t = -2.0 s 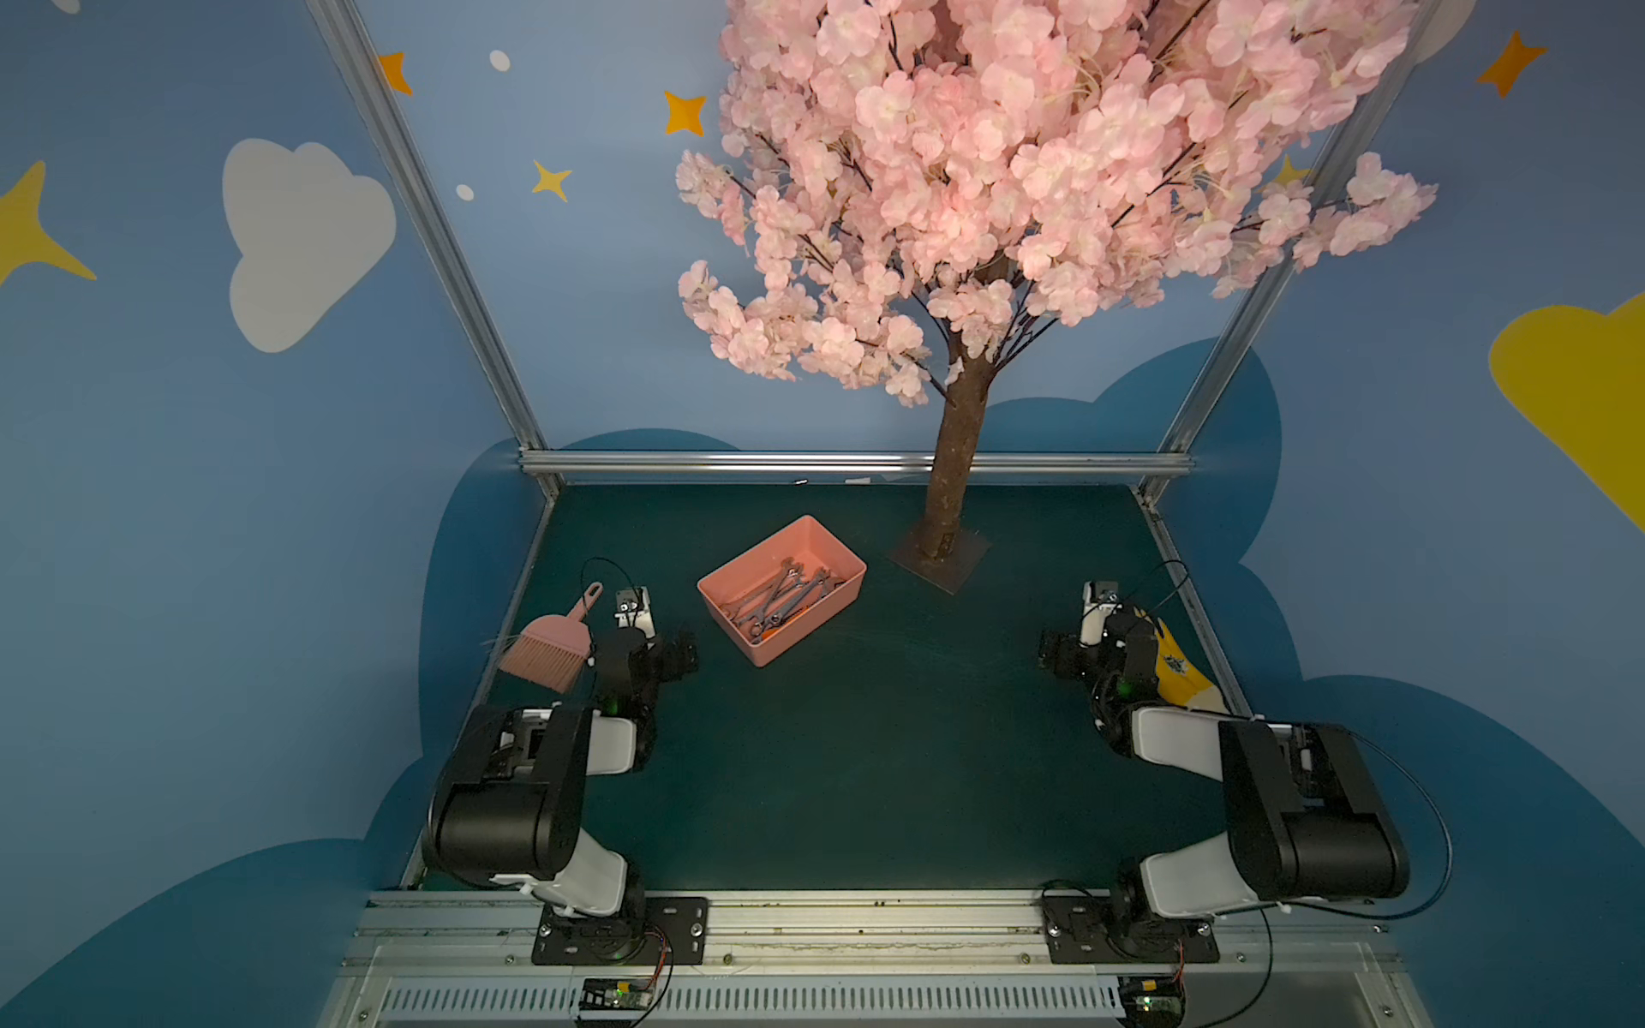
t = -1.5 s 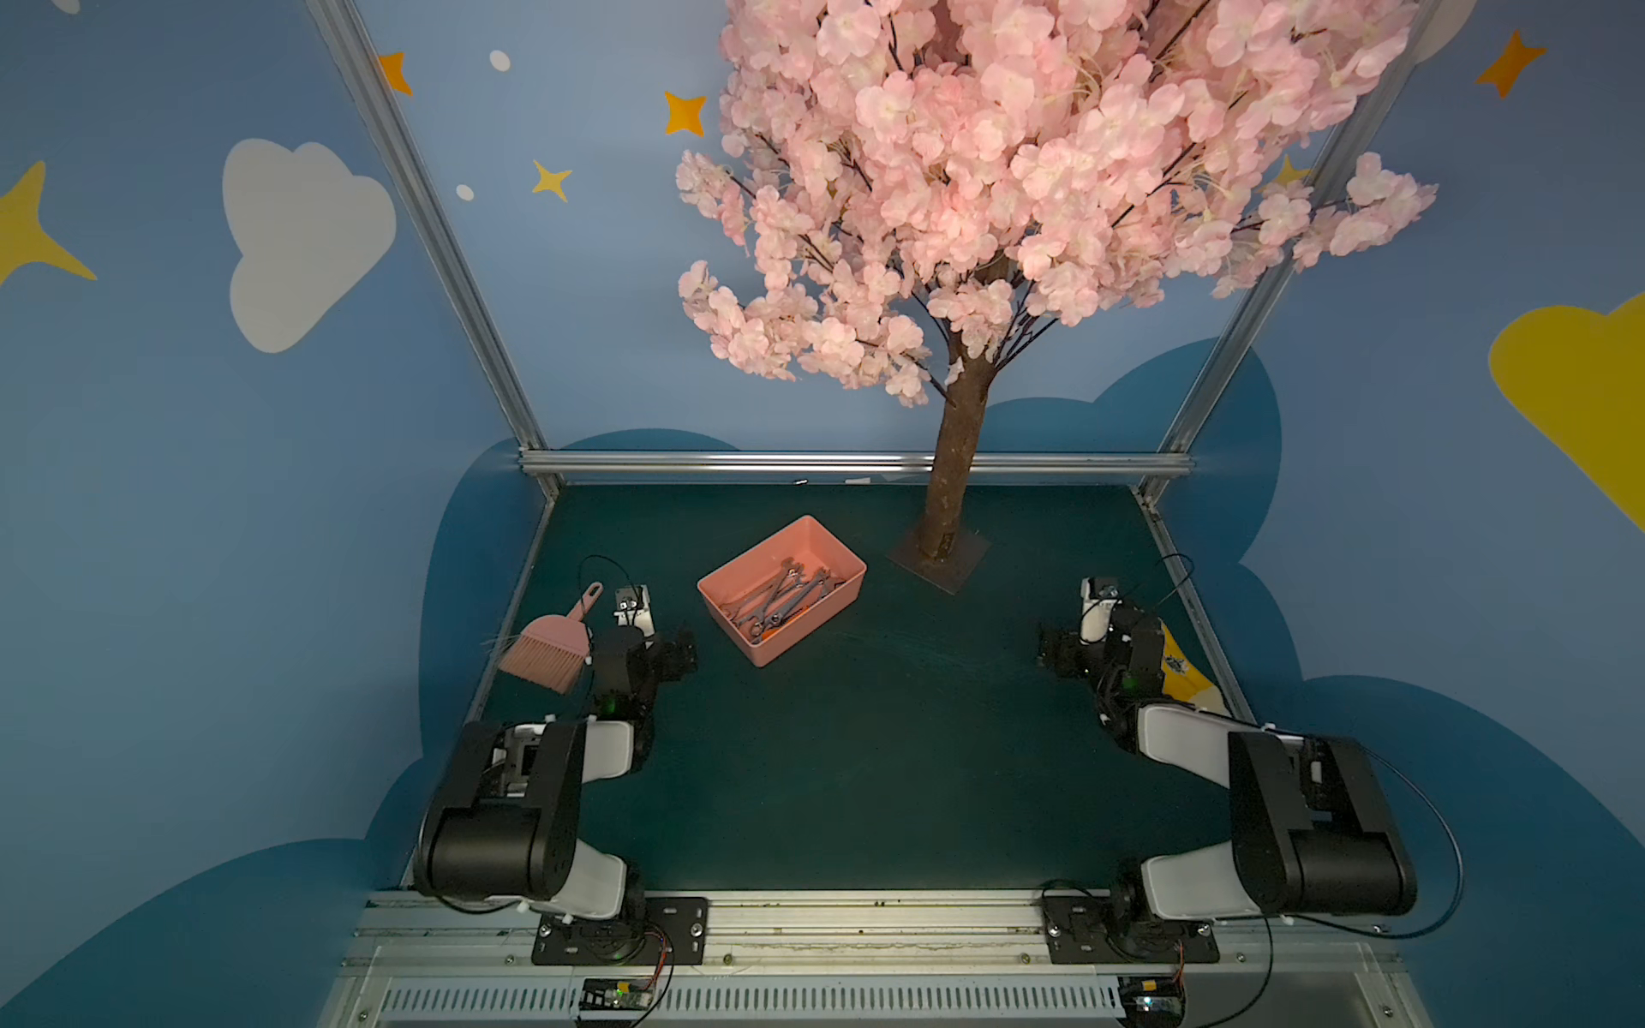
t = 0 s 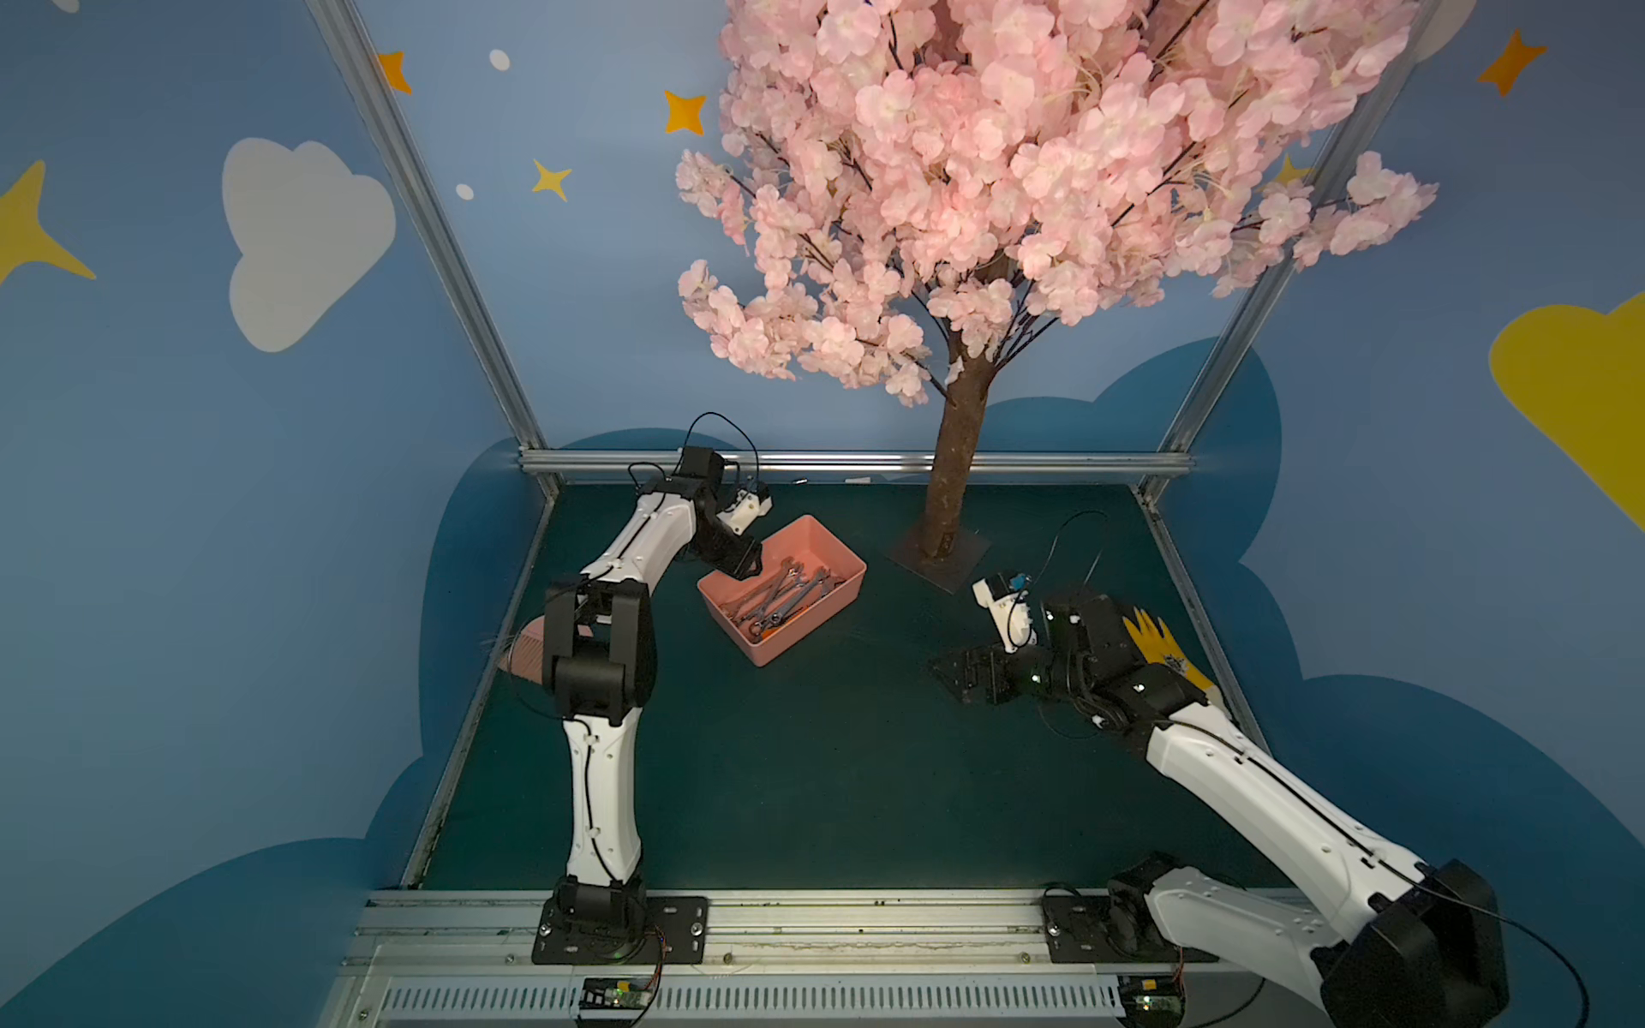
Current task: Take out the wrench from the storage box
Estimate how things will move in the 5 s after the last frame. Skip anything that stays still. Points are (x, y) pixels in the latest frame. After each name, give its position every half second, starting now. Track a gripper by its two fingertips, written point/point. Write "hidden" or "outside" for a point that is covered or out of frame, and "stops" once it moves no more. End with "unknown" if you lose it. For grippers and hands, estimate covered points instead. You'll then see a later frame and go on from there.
pink storage box: (781, 589) (789, 586) (799, 604) (840, 638) (881, 665) (896, 673) stops
slim silver wrench: (786, 596) (794, 596) (802, 612) (838, 645) (879, 672) (893, 683) stops
orange-handled adjustable wrench: (802, 604) (812, 601) (825, 617) (859, 648) (899, 673) (916, 683) stops
silver combination wrench: (792, 599) (799, 596) (807, 612) (841, 643) (879, 668) (891, 675) stops
silver open-ended wrench: (779, 601) (786, 601) (794, 619) (830, 653) (869, 680) (881, 688) stops
silver combination wrench: (774, 607) (781, 604) (789, 622) (828, 656) (864, 683) (875, 691) stops
long silver wrench: (763, 594) (771, 591) (776, 612) (808, 653) (846, 682) (857, 691) stops
robot's left gripper: (734, 560)/(755, 571) (740, 572)/(742, 573) (751, 606)/(752, 606) (788, 652)/(789, 652) (832, 681)/(834, 681) (846, 691)/(847, 691) (838, 687)/(852, 688) (814, 647)/(855, 652) (780, 638)/(828, 642) (796, 645)/(842, 648) (799, 650)/(846, 652)
robot's right gripper: (930, 665)/(975, 648) (930, 668)/(975, 653) (937, 670)/(987, 662) (944, 667)/(995, 663) (946, 672)/(993, 668) (943, 669)/(989, 665) (934, 668)/(981, 664) (917, 655)/(961, 650) (881, 661)/(912, 653) (886, 676)/(908, 669) (887, 671)/(901, 666)

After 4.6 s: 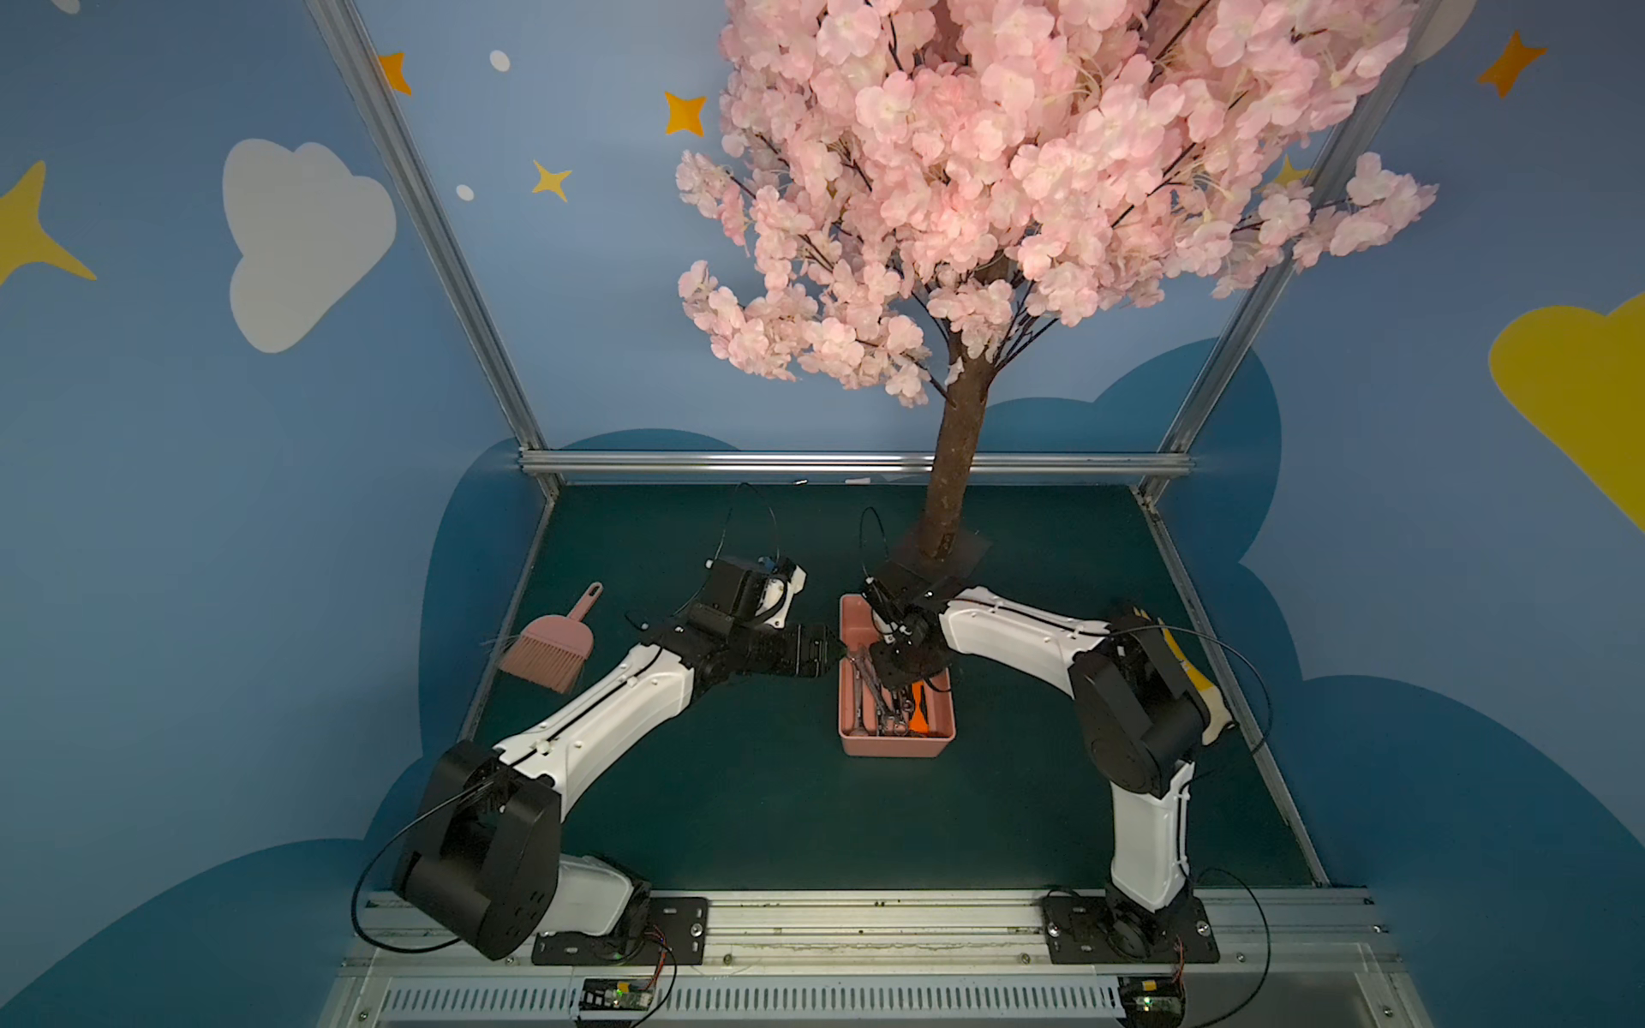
slim silver wrench: (894, 684) (894, 684) (901, 672) (907, 660) (992, 642) (992, 678) (977, 685) stops
robot's left gripper: (797, 646)/(843, 649) (799, 651)/(847, 653) (799, 652)/(849, 654) (800, 657)/(849, 659) (835, 645)/(884, 652) (840, 650)/(890, 658) (835, 654)/(886, 662) (829, 653)/(880, 661) (810, 656)/(860, 662) stops
robot's right gripper: (888, 677)/(908, 670) (887, 669)/(897, 666) (890, 665)/(891, 664) (894, 645)/(896, 645) (980, 628)/(981, 628) (985, 671)/(986, 671) (967, 676)/(969, 676) (975, 656)/(992, 656) (903, 660)/(928, 657) (899, 677)/(924, 673) (898, 682)/(923, 678)

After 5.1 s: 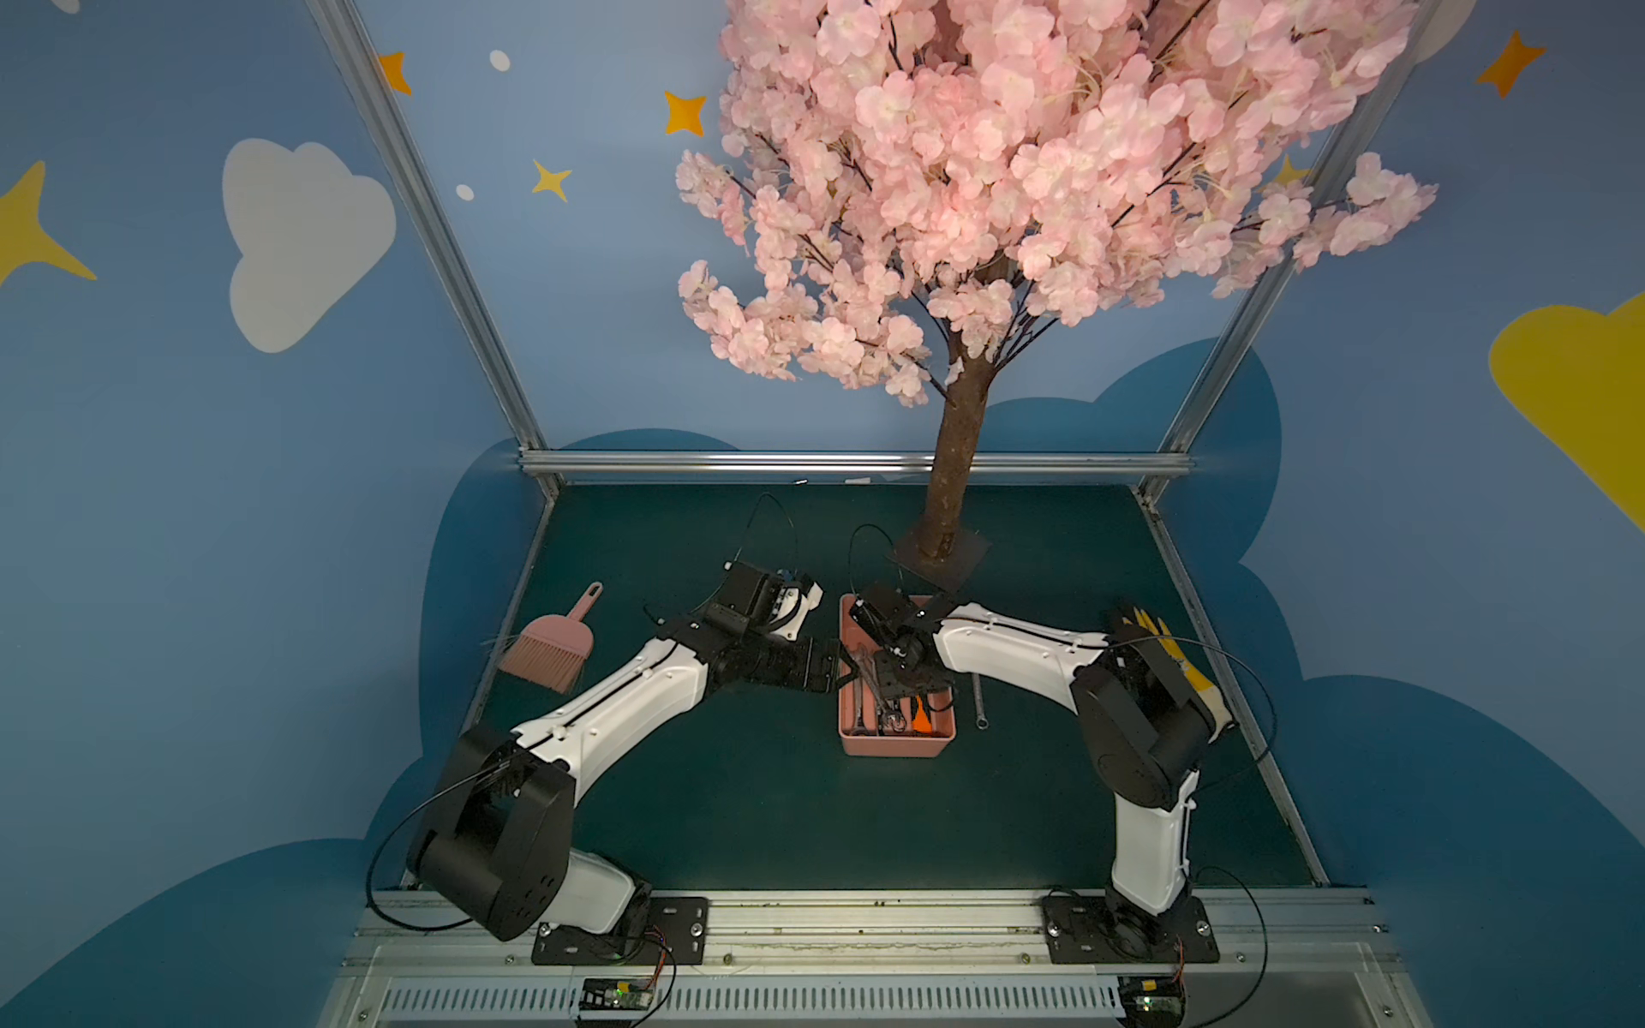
orange-handled adjustable wrench: (918, 684) (922, 688) (920, 689) (920, 689) (920, 689) (922, 687) (924, 676) (960, 664) (1026, 692) (1009, 689) (1003, 686)
robot's left gripper: (805, 665)/(855, 670) (806, 669)/(856, 674) (806, 671)/(856, 676) (806, 673)/(856, 679) (806, 674)/(856, 680) (806, 676)/(855, 681) (807, 671)/(857, 677) (820, 658)/(870, 665) (843, 652)/(896, 661) (841, 655)/(894, 663) (829, 653)/(882, 658)
robot's right gripper: (898, 682)/(923, 678) (906, 680)/(931, 675) (908, 683)/(927, 681) (905, 678)/(924, 676) (907, 675)/(918, 674) (908, 673)/(919, 671) (903, 650)/(914, 647) (952, 629)/(964, 627) (1019, 671)/(1031, 671) (998, 673)/(1009, 673) (989, 642)/(1014, 641)

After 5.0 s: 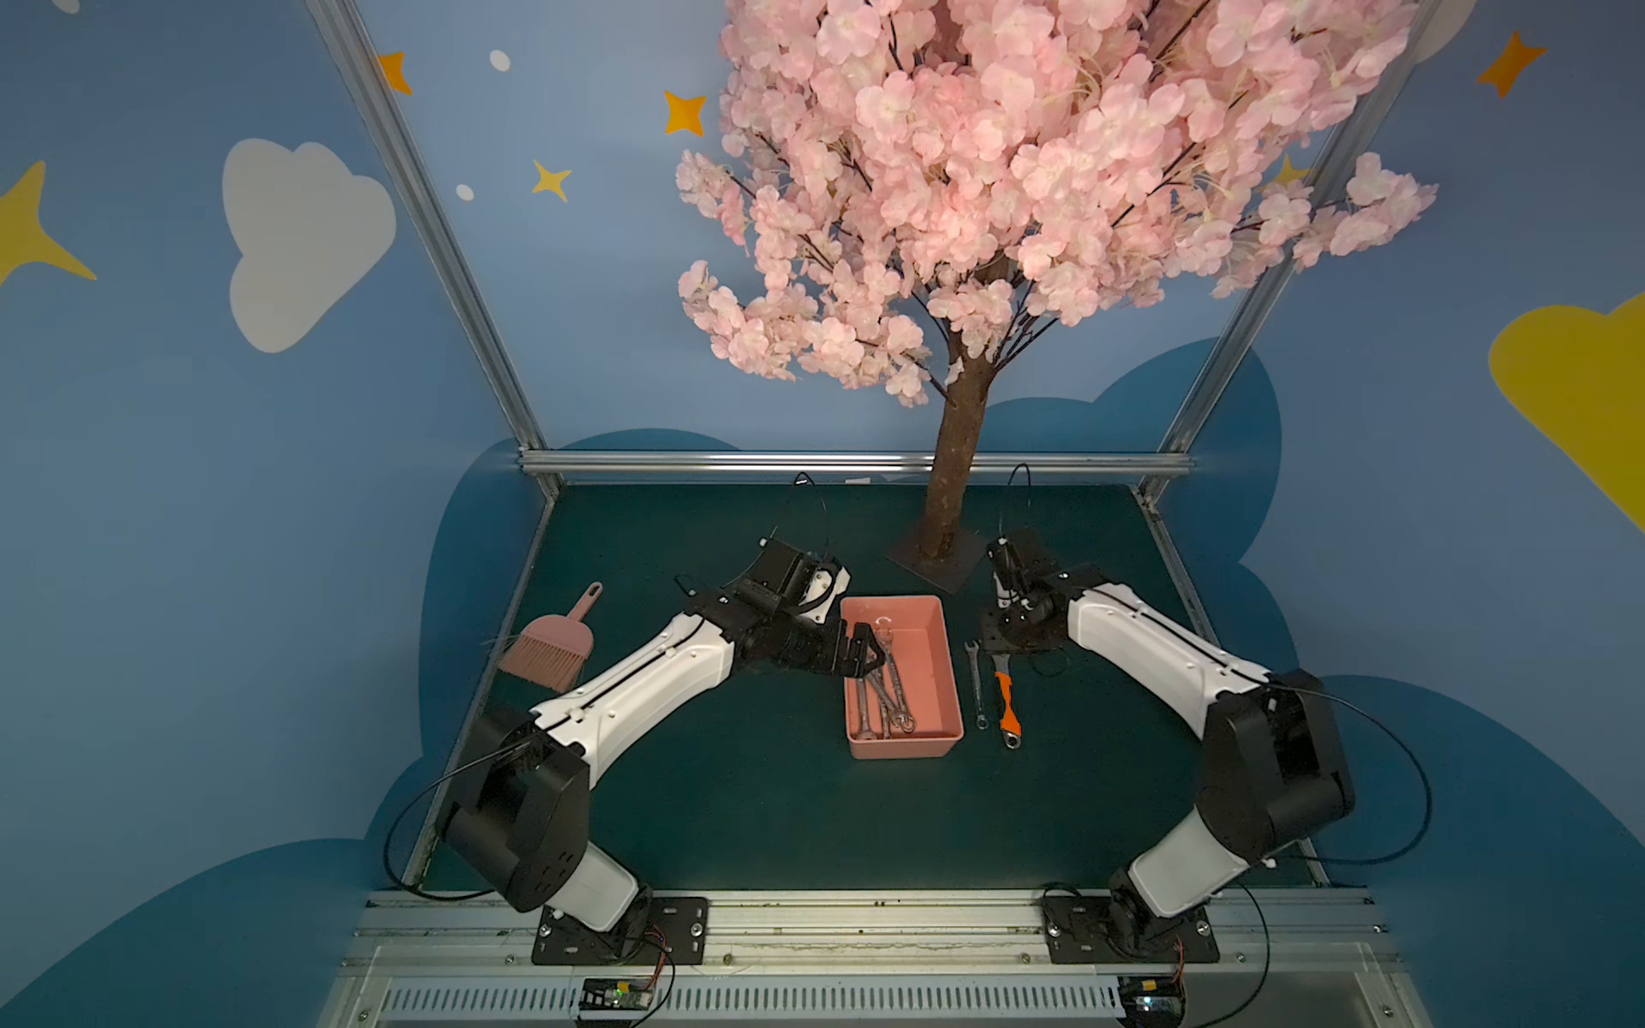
silver combination wrench: (894, 678) (894, 678) (894, 678) (895, 678) (897, 678) (907, 676) (956, 660) (1038, 686) stops
robot's right gripper: (987, 638)/(1012, 637) (889, 656)/(911, 652) (887, 678)/(903, 674) (888, 674)/(898, 671) (891, 671)/(896, 669) (897, 664)/(902, 662) (943, 638)/(949, 637) (1042, 671)/(1047, 670) (1030, 666)/(1036, 666) stops

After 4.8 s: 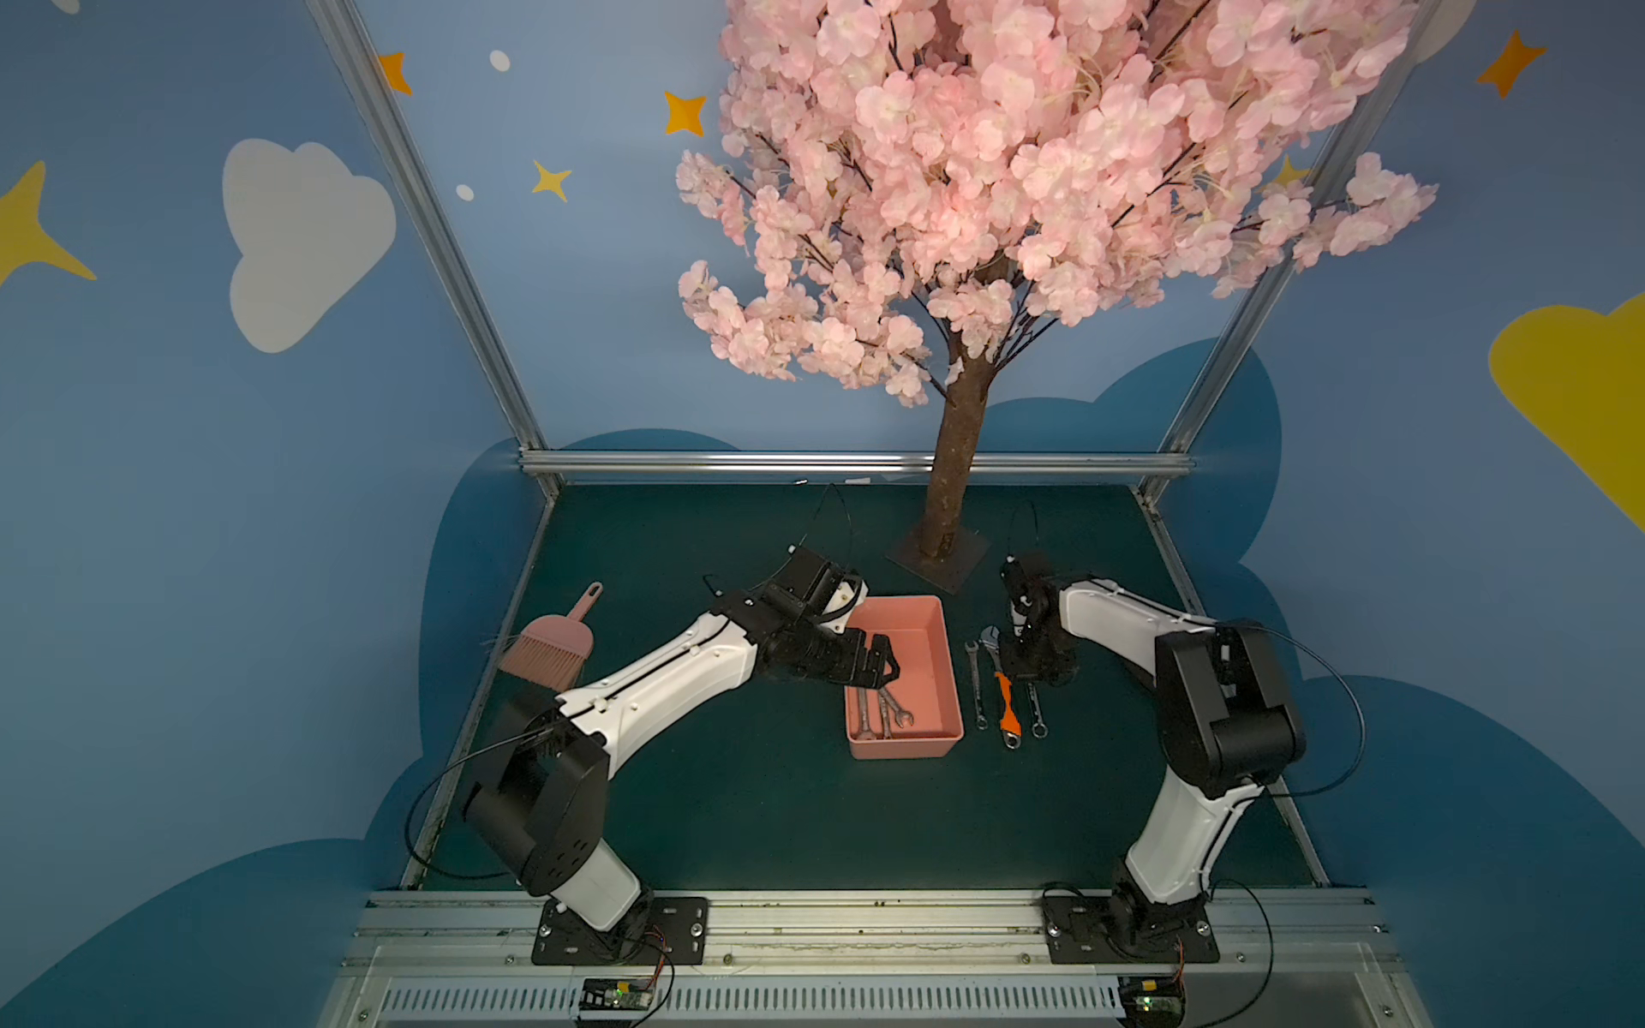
silver open-ended wrench: (887, 691) (887, 691) (887, 691) (887, 691) (887, 691) (887, 691) (886, 691) (882, 690) (882, 682) (874, 660) (842, 653)
robot's left gripper: (841, 664)/(896, 671) (840, 662)/(896, 669) (854, 661)/(910, 665) (858, 685)/(908, 682) (858, 682)/(886, 677) (865, 681)/(886, 674) (873, 683)/(881, 680) (877, 682)/(881, 681) (876, 677)/(881, 676) (884, 639)/(889, 639) (838, 641)/(843, 641)
robot's right gripper: (1025, 675)/(1031, 675) (1024, 670)/(1039, 669) (998, 633)/(1028, 631) (985, 642)/(1029, 641) (988, 638)/(1035, 639) (986, 648)/(1032, 649) (986, 651)/(1033, 651) (986, 652)/(1032, 652) (982, 650)/(1029, 650) (982, 650)/(1028, 649) (961, 650)/(1002, 648)

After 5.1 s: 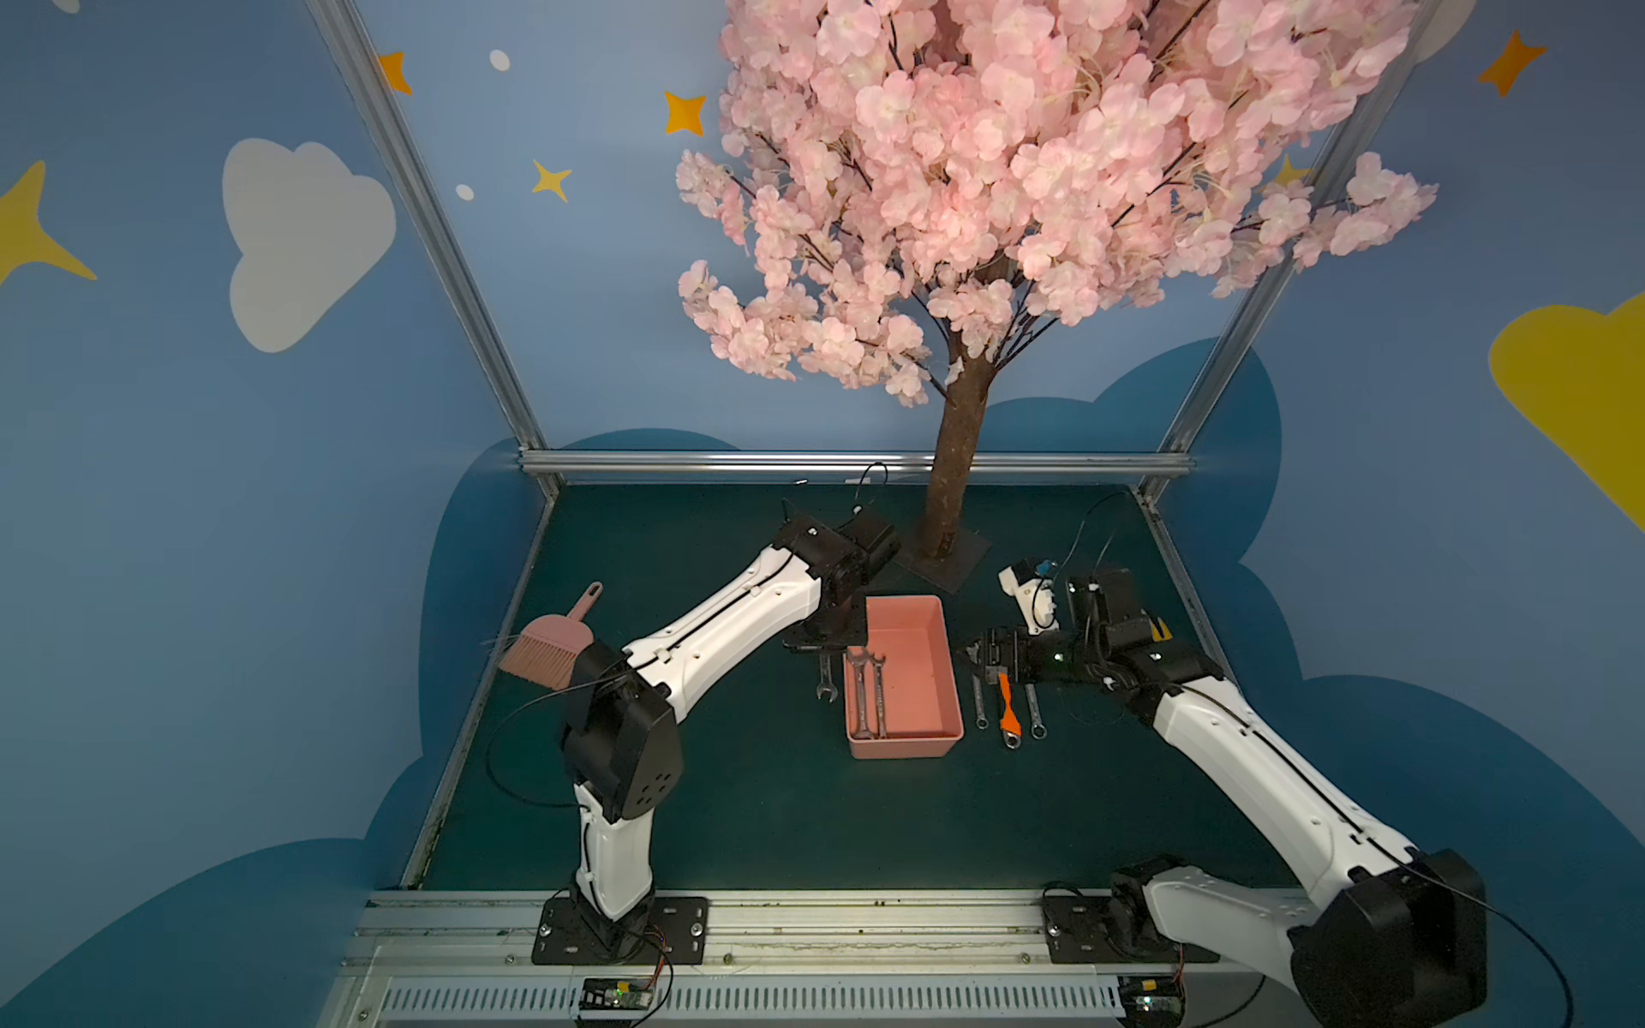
silver open-ended wrench: (825, 660) (786, 689) stops
silver combination wrench: (879, 694) (879, 694) (879, 694) (879, 694) (879, 694) (879, 694) (879, 694) (881, 694) (882, 689) (886, 674) (834, 681)
robot's left gripper: (822, 645)/(827, 645) (785, 678)/(790, 678) (797, 682)/(803, 681) (783, 657)/(813, 656) (857, 648)/(887, 648) (883, 671)/(903, 672) (870, 680)/(889, 682) (881, 685)/(887, 686) (883, 679)/(885, 679) (883, 659)/(885, 659) (851, 632)/(854, 632)
robot's right gripper: (953, 651)/(994, 648) (918, 649)/(962, 642) (913, 639)/(959, 633) (918, 640)/(964, 635) (954, 630)/(1004, 627) (982, 638)/(1033, 638) (985, 639)/(1034, 639) (984, 640)/(1033, 640) (980, 640)/(1027, 641) stops

